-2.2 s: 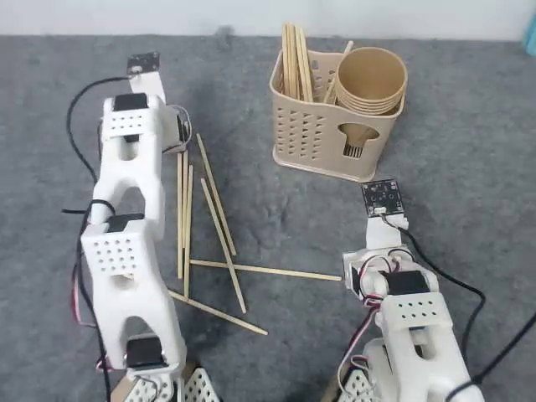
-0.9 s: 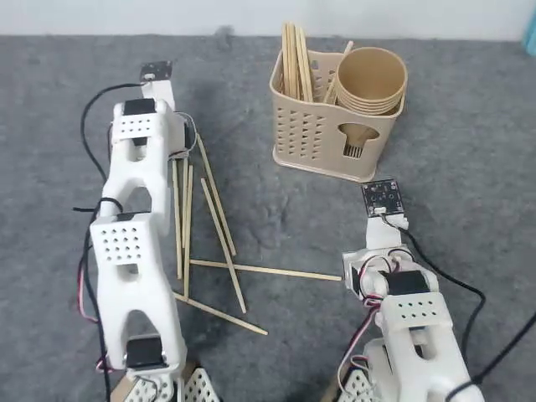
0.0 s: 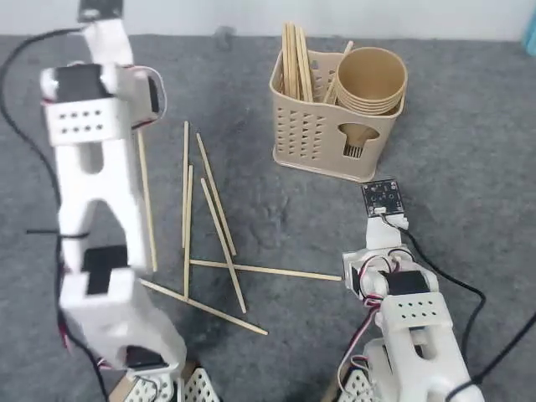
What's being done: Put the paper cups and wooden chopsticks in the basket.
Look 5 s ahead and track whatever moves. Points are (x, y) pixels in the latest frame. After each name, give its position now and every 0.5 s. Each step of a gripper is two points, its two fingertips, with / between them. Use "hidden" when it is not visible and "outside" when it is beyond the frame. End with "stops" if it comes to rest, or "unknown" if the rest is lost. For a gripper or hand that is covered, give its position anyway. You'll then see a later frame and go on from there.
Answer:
wooden chopstick: (147, 194) (163, 197) (207, 139) (250, 81) (282, 57) (288, 74) (291, 85) stops
left gripper: (136, 124)/(142, 123) (150, 115)/(157, 114) (190, 71)/(197, 70) (230, 26)/(237, 26) (263, 0)/(274, 0) (233, 12)/(275, 9) (202, 46)/(254, 42) (170, 117)/(202, 110) (167, 136)/(194, 129) (172, 140)/(197, 135) (175, 138)/(195, 136)

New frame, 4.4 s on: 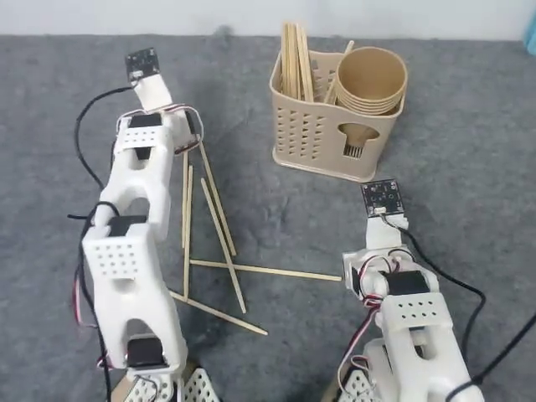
wooden chopstick: (185, 184) (185, 184) (185, 184) (184, 184) hidden hidden (161, 166) (169, 174) (190, 120) (244, 52) (287, 47)
left gripper: (172, 141)/(198, 135) (174, 139)/(196, 136) (177, 137)/(194, 136) (183, 136)/(190, 136) (175, 128)/(182, 128) (168, 117)/(175, 117) (166, 93)/(173, 93) (161, 90)/(169, 91) (160, 48)/(169, 48) (211, 8)/(220, 8) (277, 0)/(285, 0)

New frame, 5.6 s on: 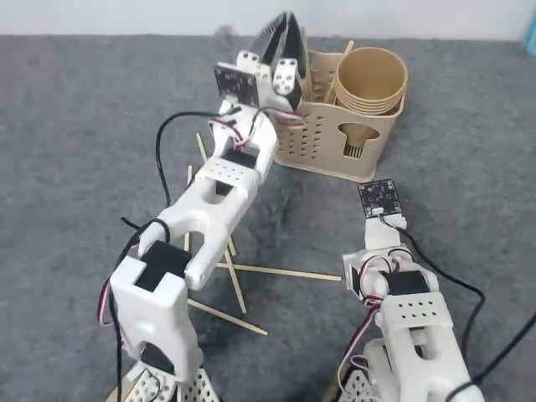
wooden chopstick: (188, 233) (188, 233) (188, 233) (188, 233) (188, 233) (188, 233) (179, 230) (161, 216) (150, 169) (208, 59) (254, 45)
left gripper: (285, 12)/(291, 13) (286, 33)/(310, 38) (207, 49)/(238, 49) (170, 132)/(200, 127) (177, 174)/(202, 170) (178, 176)/(198, 173) (171, 172)/(182, 171) (149, 148)/(156, 147) (115, 99)/(124, 96) (155, 18)/(164, 17) (212, 0)/(220, 0)

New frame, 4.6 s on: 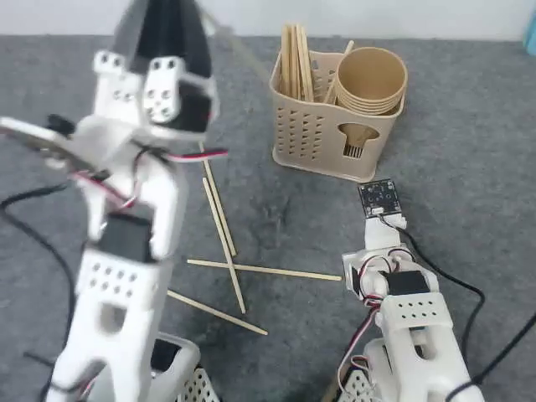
wooden chopstick: (223, 33) (262, 47) (281, 64) (285, 84) (286, 91) stops
left gripper: (167, 0)/(176, 0) (223, 0)/(231, 0) (254, 8)/(272, 9) (266, 22)/(303, 23) (226, 82)/(269, 79) (151, 174)/(191, 162) (133, 211)/(146, 207) (132, 215)/(138, 214) (117, 214)/(123, 213) (96, 214)/(101, 212) (80, 224)/(85, 221)
right gripper: (371, 261)/(378, 260) (371, 261)/(378, 260) (371, 261)/(378, 260) (371, 261)/(378, 260) (371, 262)/(378, 261) (371, 264)/(378, 263) (358, 268)/(365, 267) (321, 264)/(328, 261) (269, 228)/(280, 221) (221, 190)/(238, 179) (205, 167)/(224, 156)

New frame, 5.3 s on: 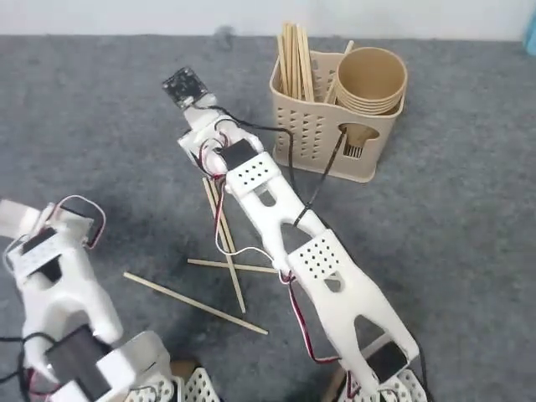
wooden chopstick: (215, 193) (215, 193) (226, 204) (238, 208) (252, 187) (266, 164) (284, 131) (324, 110) (329, 178) (356, 209) (361, 216)
right gripper: (201, 157)/(219, 148) (204, 161)/(214, 156) (206, 167)/(214, 163) (213, 167)/(219, 163) (237, 142)/(243, 139) (260, 115)/(267, 112) (286, 68)/(295, 66) (326, 0)/(341, 0) (344, 0)/(360, 0) (382, 77)/(404, 79) (426, 157)/(446, 166)

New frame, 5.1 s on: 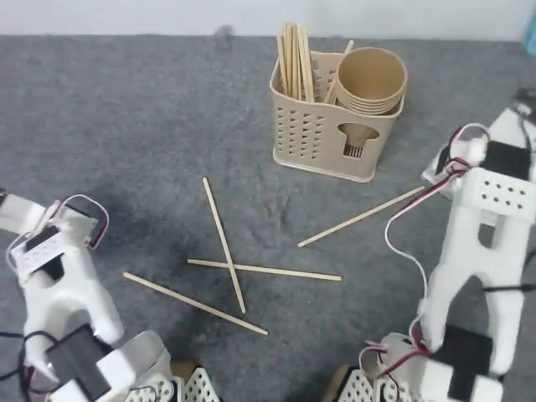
wooden chopstick: (361, 216) (361, 216) (361, 216) (361, 216) (361, 219) (388, 179) (398, 98) (397, 34) (354, 38) (321, 59) (296, 91)
right gripper: (435, 172)/(453, 183) (424, 179)/(439, 193) (418, 180)/(431, 195) (416, 183)/(425, 196) (418, 190)/(422, 196) (451, 144)/(456, 149) (459, 64)/(467, 66) (453, 0)/(463, 0) (394, 0)/(403, 0) (347, 9)/(361, 9) (309, 25)/(329, 24)

